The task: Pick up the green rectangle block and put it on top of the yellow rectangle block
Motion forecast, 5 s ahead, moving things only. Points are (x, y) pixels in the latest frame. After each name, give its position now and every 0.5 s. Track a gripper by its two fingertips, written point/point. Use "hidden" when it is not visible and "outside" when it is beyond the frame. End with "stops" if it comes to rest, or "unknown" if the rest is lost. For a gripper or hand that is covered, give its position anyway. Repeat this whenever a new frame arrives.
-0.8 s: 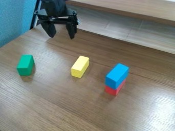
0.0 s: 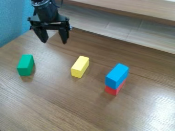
green rectangular block: (26, 65) (26, 65) (26, 65) (26, 65) (26, 65) (25, 65) (44, 53) (67, 44) (80, 49) (77, 55) (77, 57)
black robot gripper: (45, 43)/(65, 44) (30, 50)/(51, 50) (16, 57)/(37, 57) (11, 64)/(32, 63) (14, 69)/(34, 68) (17, 68)/(33, 67) (36, 56)/(50, 55) (58, 46)/(72, 46) (70, 50)/(84, 52) (68, 55)/(82, 58) (68, 55)/(83, 57)

